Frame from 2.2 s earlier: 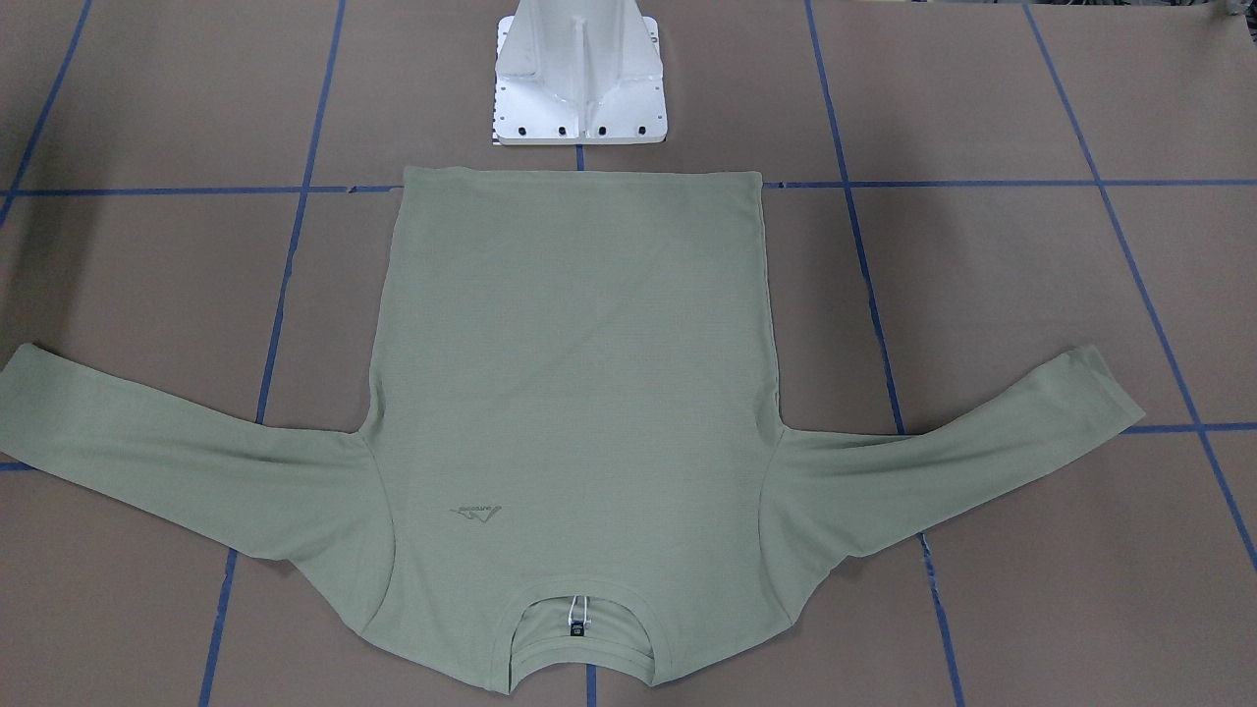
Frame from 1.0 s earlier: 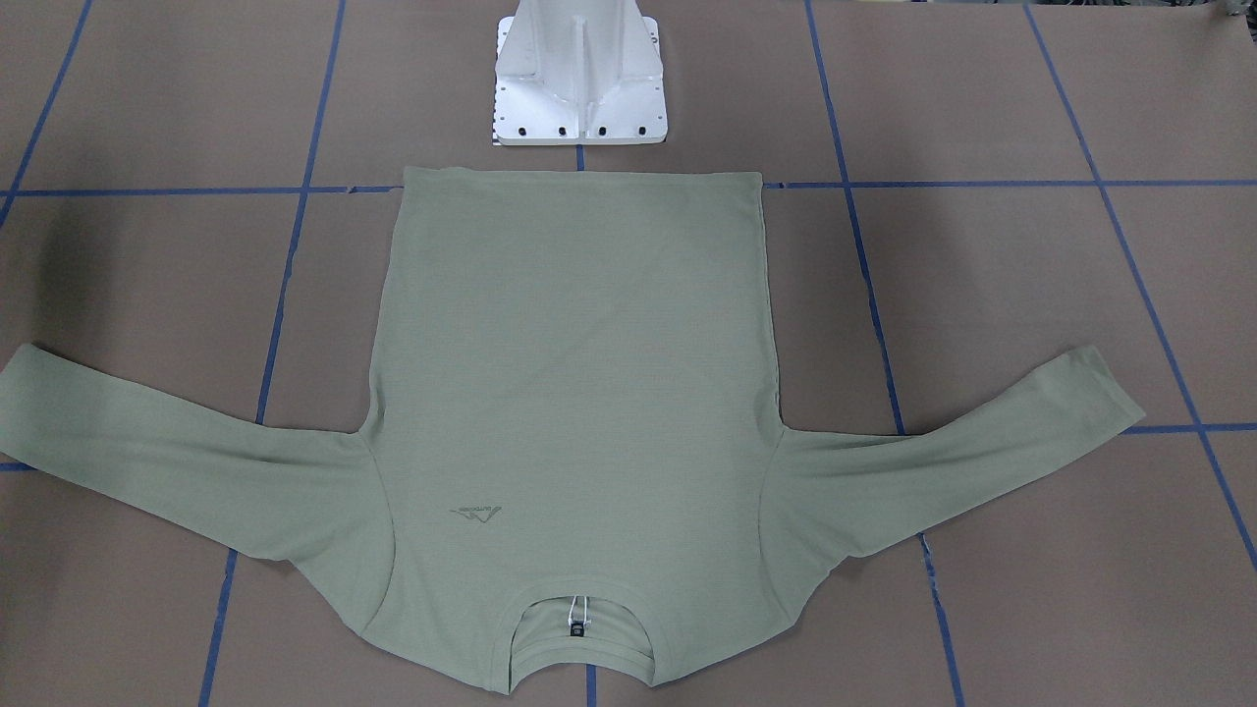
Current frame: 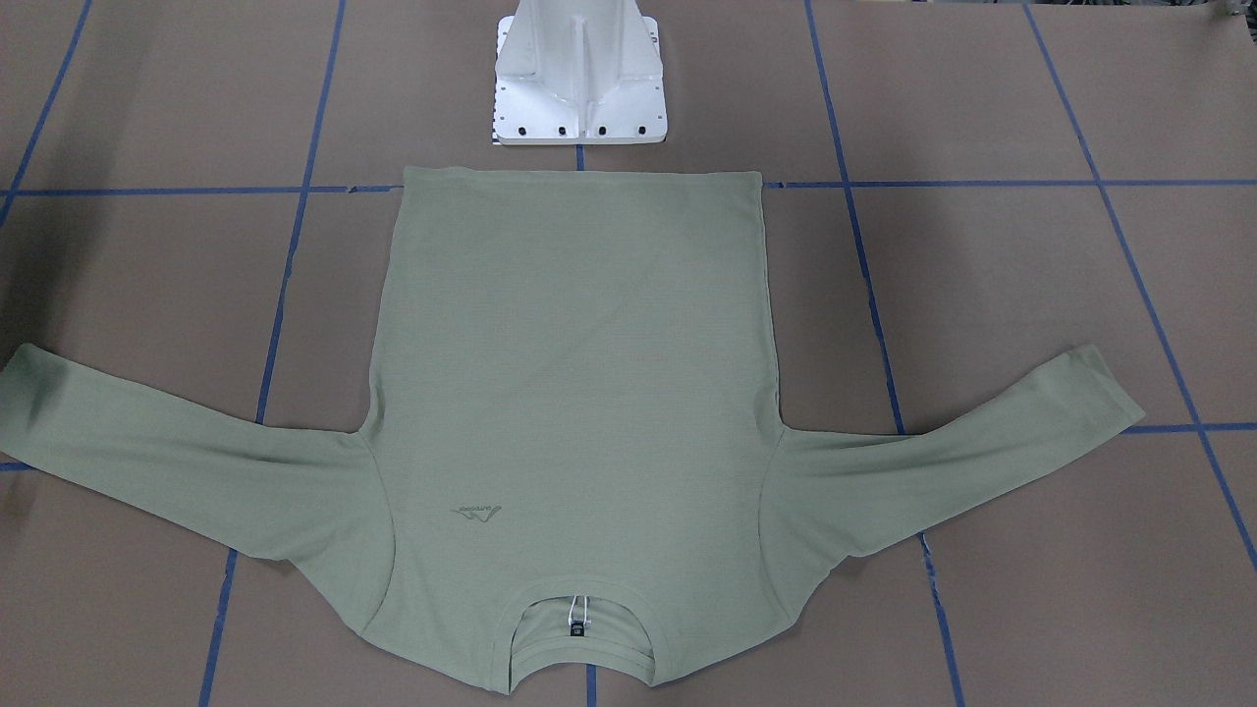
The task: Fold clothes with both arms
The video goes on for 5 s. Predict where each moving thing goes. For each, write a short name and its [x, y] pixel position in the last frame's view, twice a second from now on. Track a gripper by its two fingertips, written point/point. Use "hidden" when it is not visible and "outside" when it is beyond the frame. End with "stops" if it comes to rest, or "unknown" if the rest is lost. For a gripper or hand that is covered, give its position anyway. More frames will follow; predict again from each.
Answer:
green long-sleeved shirt: [564, 430] [564, 430] [564, 430] [564, 430] [564, 430] [566, 430] [573, 430] [588, 429] [602, 429] [613, 428] [614, 428]
robot's right gripper: outside outside outside outside outside [8, 421]/[6, 421] [105, 410]/[102, 409] [321, 427]/[318, 426] [504, 458]/[500, 457] [618, 441]/[615, 440] [666, 428]/[663, 428]

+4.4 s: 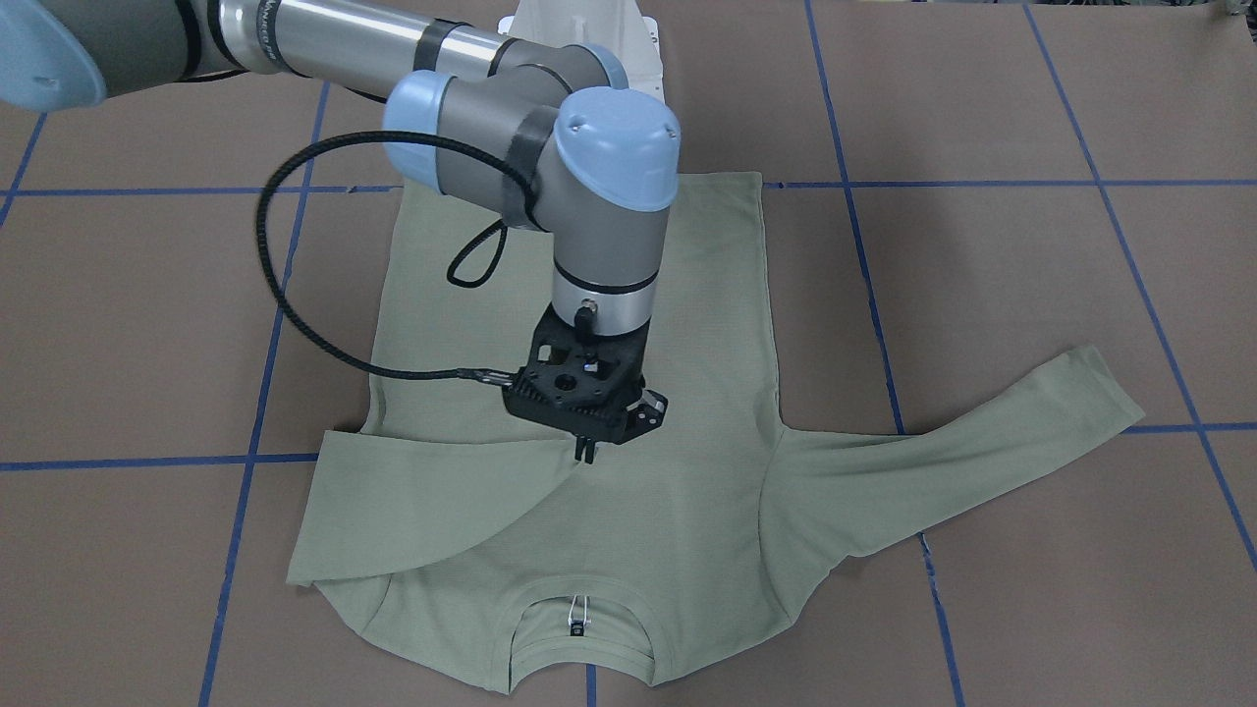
robot's left gripper: outside outside outside outside outside outside/[1234, 340] [1189, 359]/[1123, 346] [1135, 355]/[1078, 347] [1114, 355]/[1080, 354] [1109, 355]/[1076, 354] [1102, 354]/[1069, 352]
robot's right gripper: [598, 452]/[594, 451] [657, 425]/[654, 425] [685, 447]/[677, 446] [732, 475]/[660, 466] [635, 527]/[539, 516] [328, 548]/[222, 558] [150, 520]/[42, 541] [140, 514]/[32, 535] stops

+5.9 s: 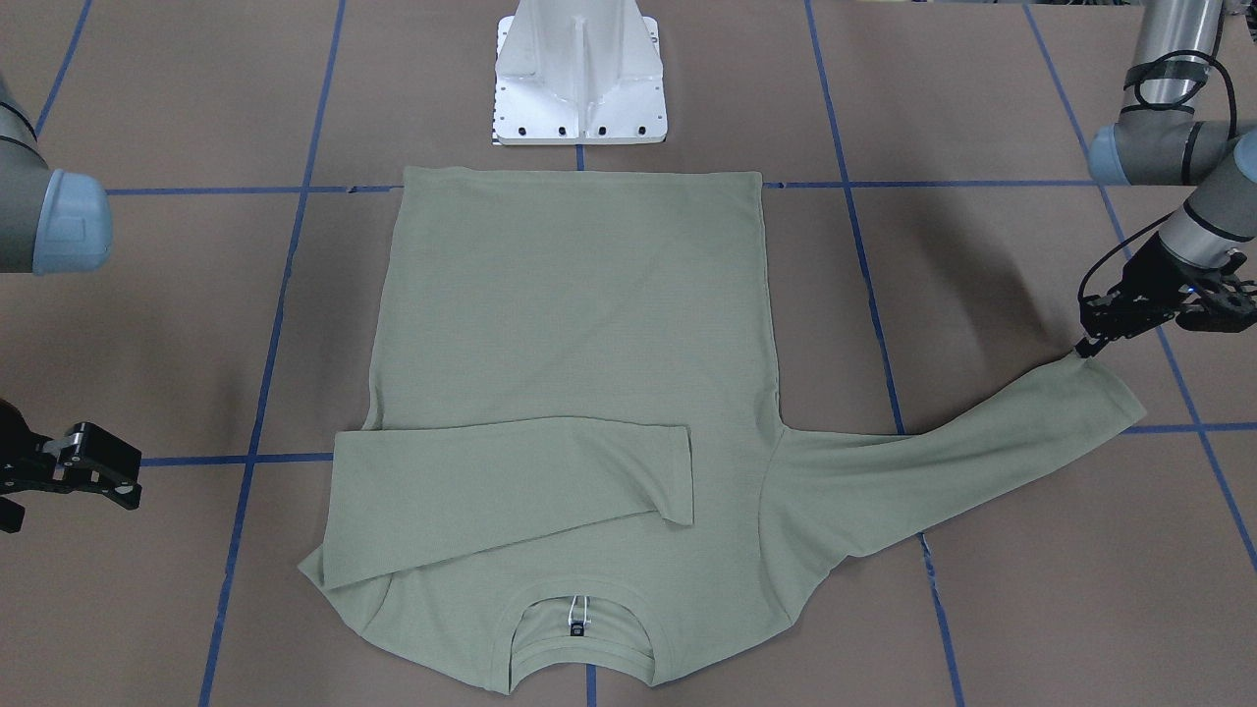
green long-sleeved shirt: [615, 428] [609, 428] [594, 426] [577, 424] stops
robot's left gripper: [1079, 355]/[1078, 355] [1043, 353]/[1042, 353] [935, 383]/[934, 382] [713, 398]/[711, 398] [533, 412]/[531, 411] [455, 401]/[441, 398] [427, 374]/[372, 361] [548, 408]/[470, 391] [743, 438]/[666, 410] [853, 440]/[777, 403] [862, 438]/[787, 400]
robot's right gripper: [133, 499]/[26, 520] [133, 499]/[26, 520] [131, 498]/[24, 519] [129, 497]/[21, 518] [126, 497]/[18, 517] [124, 497]/[17, 517] [132, 496]/[25, 516] [231, 481]/[134, 493] [417, 453]/[328, 459] [548, 436]/[471, 440] [552, 432]/[479, 442]

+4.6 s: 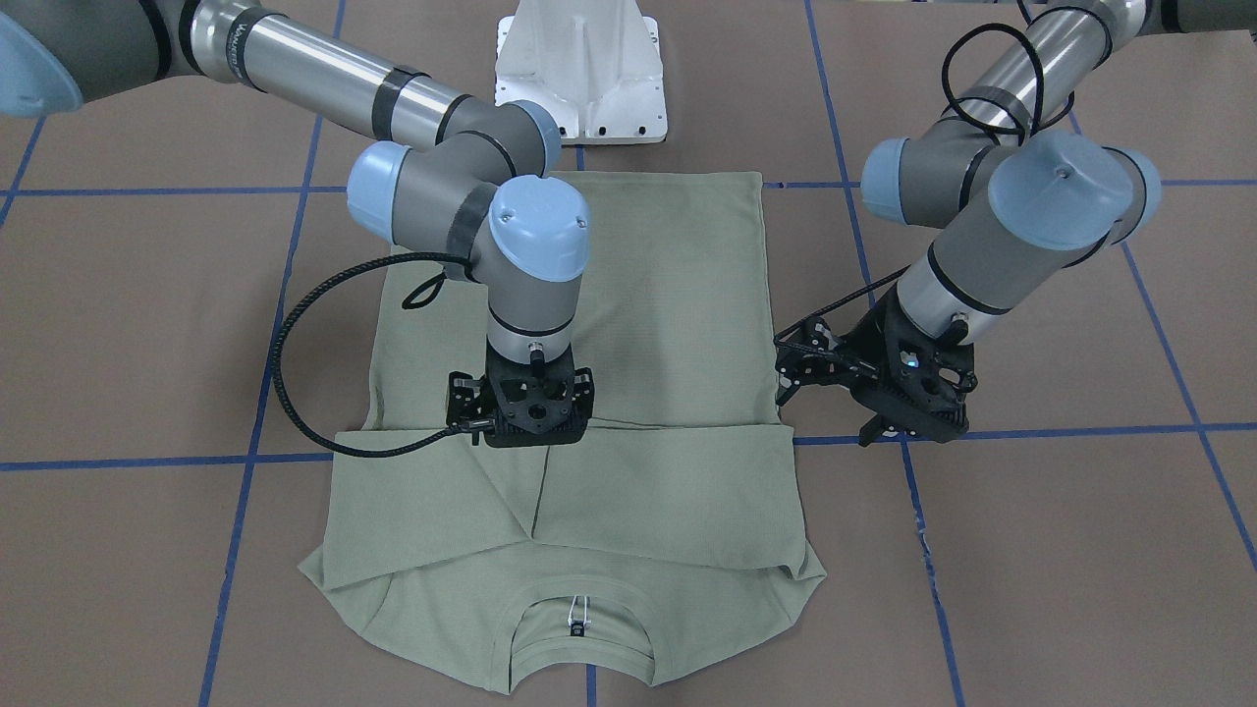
robot's left gripper: [858, 439]/[783, 401] [862, 438]/[787, 400] [862, 438]/[787, 400] [862, 438]/[787, 400] [862, 438]/[787, 400] [862, 438]/[788, 400] [861, 437]/[787, 400] [859, 436]/[785, 399] [859, 435]/[785, 397] [861, 434]/[786, 396] [888, 363]/[815, 334]
robot's right gripper: [552, 435]/[477, 441] [552, 430]/[482, 439] [549, 430]/[507, 437] [560, 433]/[521, 439] [553, 435]/[532, 438] [551, 433]/[533, 436] [528, 439]/[527, 439] [440, 479]/[439, 479] [376, 518]/[374, 518] [416, 510]/[364, 520] [435, 388]/[358, 393]

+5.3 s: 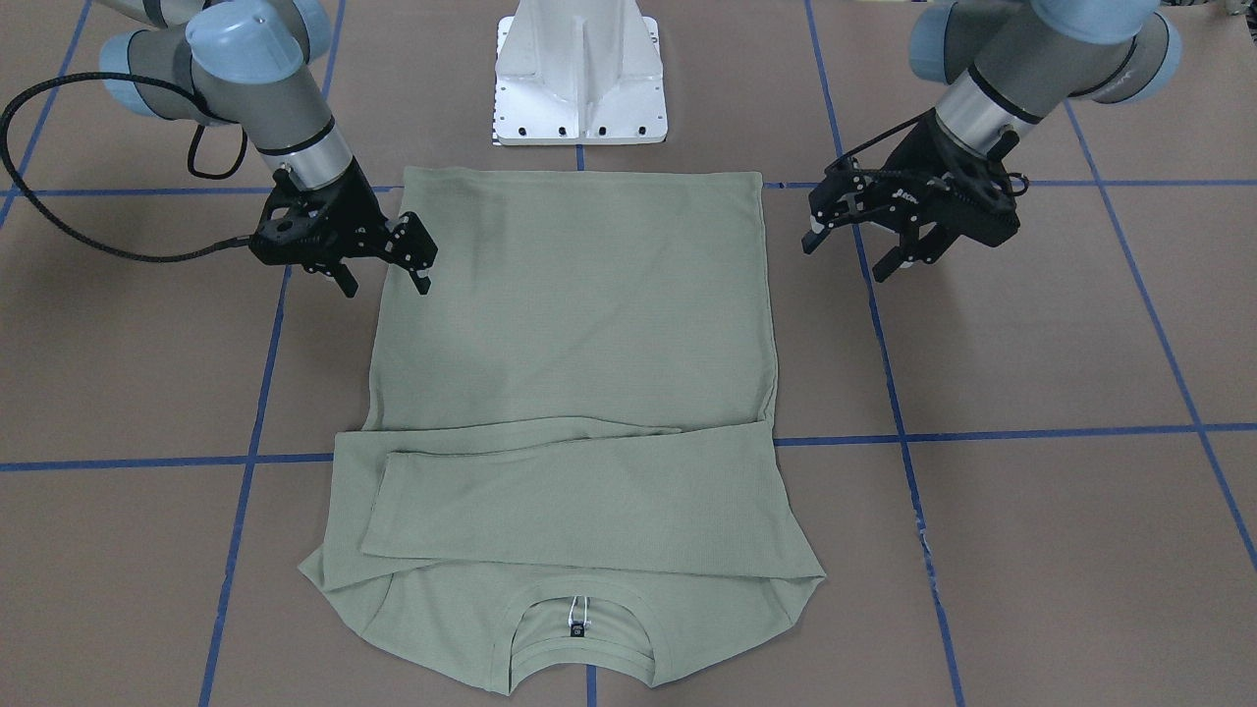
robot's left gripper: [871, 283]/[806, 256] [807, 210]/[757, 190] [780, 190]/[731, 180] [763, 192]/[728, 187] [764, 195]/[729, 190] [758, 190]/[727, 186] [758, 187]/[727, 183] [752, 186]/[729, 182] [736, 179]/[734, 179] [722, 170]/[720, 170] [719, 168]/[717, 168]
robot's right gripper: [424, 296]/[357, 299] [439, 242]/[382, 243] [441, 239]/[384, 241] [440, 241]/[382, 242] [439, 242]/[382, 243] [439, 242]/[382, 243] [438, 243]/[381, 243] [438, 243]/[381, 243] [435, 243]/[379, 241] [416, 235]/[375, 216] [428, 194]/[392, 174]

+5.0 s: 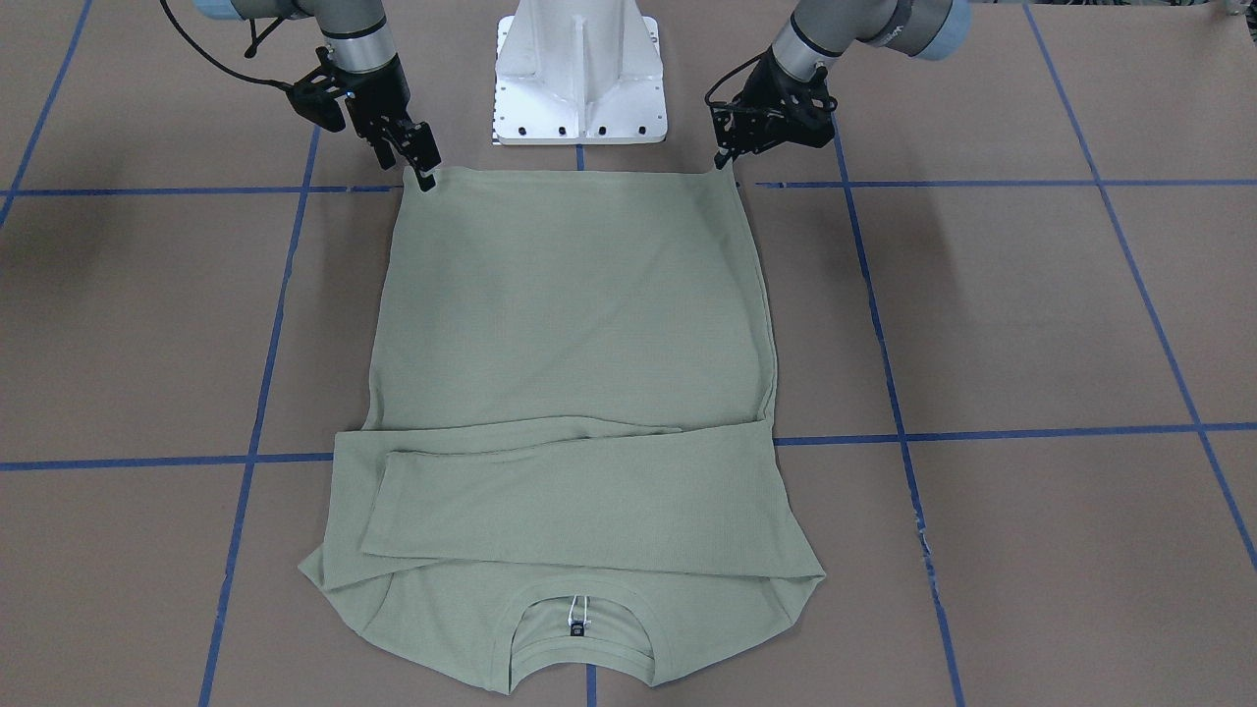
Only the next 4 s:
green long-sleeved shirt: [570, 424] [570, 424] [570, 424] [570, 424] [570, 424] [568, 419] [566, 412] [566, 392] [567, 369]
robot's left gripper: [719, 168]/[716, 168] [716, 165]/[713, 165] [714, 164]/[711, 164] [713, 164]/[711, 164] [712, 163]/[710, 162] [710, 157]/[708, 157] [716, 120]/[713, 120] [730, 16]/[728, 15] [726, 134]/[723, 133]
robot's right gripper: [429, 192]/[392, 172] [420, 189]/[385, 171] [425, 185]/[393, 169] [430, 182]/[403, 169] [429, 181]/[407, 171] [417, 178]/[416, 178] [398, 129]/[397, 129] [372, 35]/[371, 34] [393, 106]/[392, 106]

